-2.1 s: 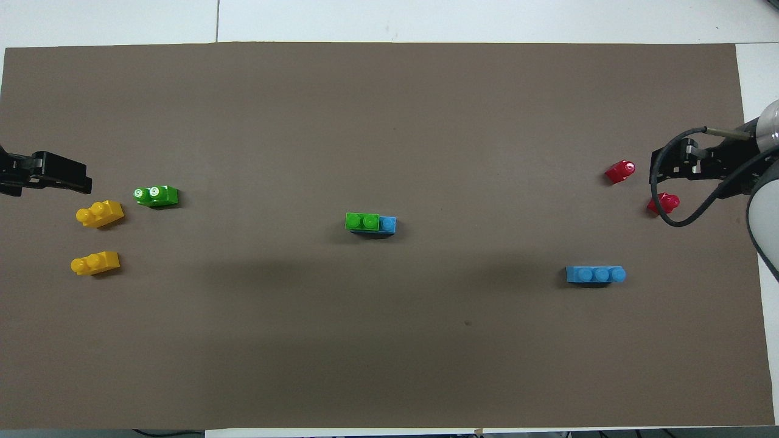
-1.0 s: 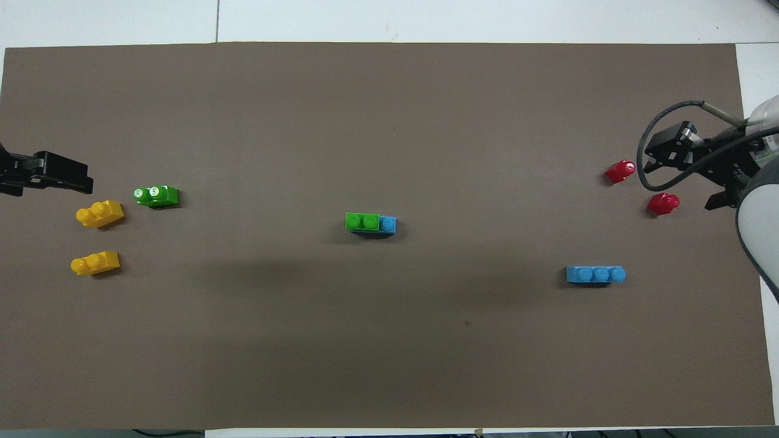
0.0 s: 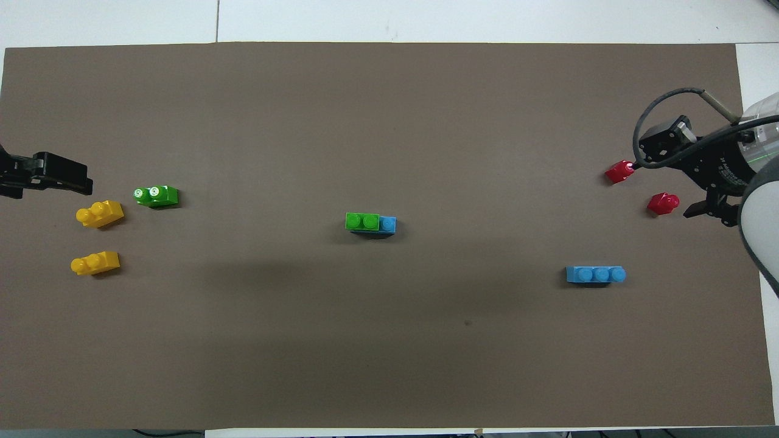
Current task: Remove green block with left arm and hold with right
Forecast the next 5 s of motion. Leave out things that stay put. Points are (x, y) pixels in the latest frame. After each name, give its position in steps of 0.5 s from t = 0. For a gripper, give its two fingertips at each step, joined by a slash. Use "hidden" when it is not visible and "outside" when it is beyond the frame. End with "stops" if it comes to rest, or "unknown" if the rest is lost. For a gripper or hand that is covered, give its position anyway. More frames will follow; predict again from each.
robot's left gripper: (92, 187)/(26, 197) (174, 205)/(116, 232) (233, 197)/(201, 247) (290, 191)/(284, 242) (330, 182)/(328, 230) (341, 183)/(344, 229) (346, 192)/(352, 237) stops
robot's right gripper: (684, 210)/(639, 164) (663, 215)/(628, 162) (573, 228)/(556, 171) (481, 228)/(476, 176) (449, 230)/(446, 181) (429, 235)/(428, 188) (411, 239)/(411, 193) (403, 240)/(404, 196) (393, 243)/(394, 200) (388, 244)/(388, 202) (385, 232)/(386, 215)

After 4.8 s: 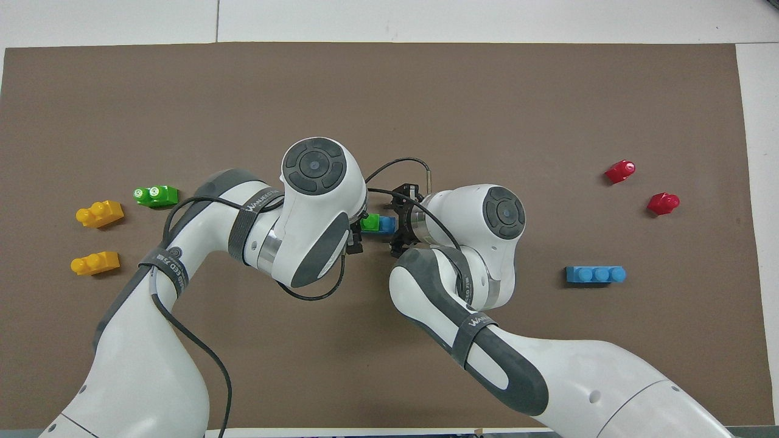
green block: (363, 221) (364, 221) (364, 221) (364, 221) (351, 216) (309, 218) (240, 252) (168, 286) (132, 293) (136, 285) (150, 279)
long blue block: (371, 225) (372, 224) (372, 224) (372, 224) (372, 224) (378, 212) (431, 188) (519, 178) (551, 192) (560, 207) (563, 212)
robot's left gripper: (349, 192)/(355, 236) (349, 192)/(355, 236) (357, 202)/(363, 241) (360, 212)/(363, 233) (355, 210)/(358, 227) (308, 211)/(307, 230) (238, 235)/(228, 253) (171, 273)/(153, 285) (136, 287)/(117, 290) (158, 276)/(141, 278) (162, 273)/(145, 275)
robot's right gripper: (387, 239)/(387, 208) (385, 230)/(385, 215) (385, 230)/(386, 215) (385, 231)/(385, 215) (384, 231)/(385, 215) (384, 228)/(384, 212) (441, 190)/(439, 173) (541, 185)/(540, 168) (566, 209)/(564, 194) (573, 218)/(572, 202) (570, 221)/(569, 205)

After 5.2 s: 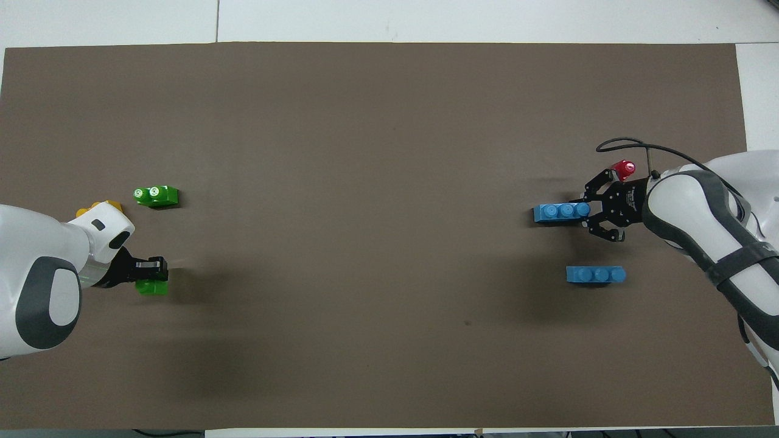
robot's left gripper: (164, 274)/(147, 276) (172, 278)/(156, 281) (181, 280)/(152, 285) (163, 258)/(117, 267) (132, 246)/(80, 256) (120, 246)/(65, 257) (119, 225)/(61, 232) (114, 217)/(53, 223) (109, 214)/(49, 221) (103, 206)/(40, 212) (109, 205)/(45, 210)
robot's right gripper: (571, 219)/(570, 204) (571, 220)/(569, 205) (570, 223)/(566, 200) (591, 213)/(583, 172) (637, 183)/(624, 139) (694, 160)/(653, 123) (733, 167)/(676, 157) (742, 175)/(681, 173) (746, 175)/(683, 172) (743, 173)/(681, 172) (752, 179)/(689, 176)

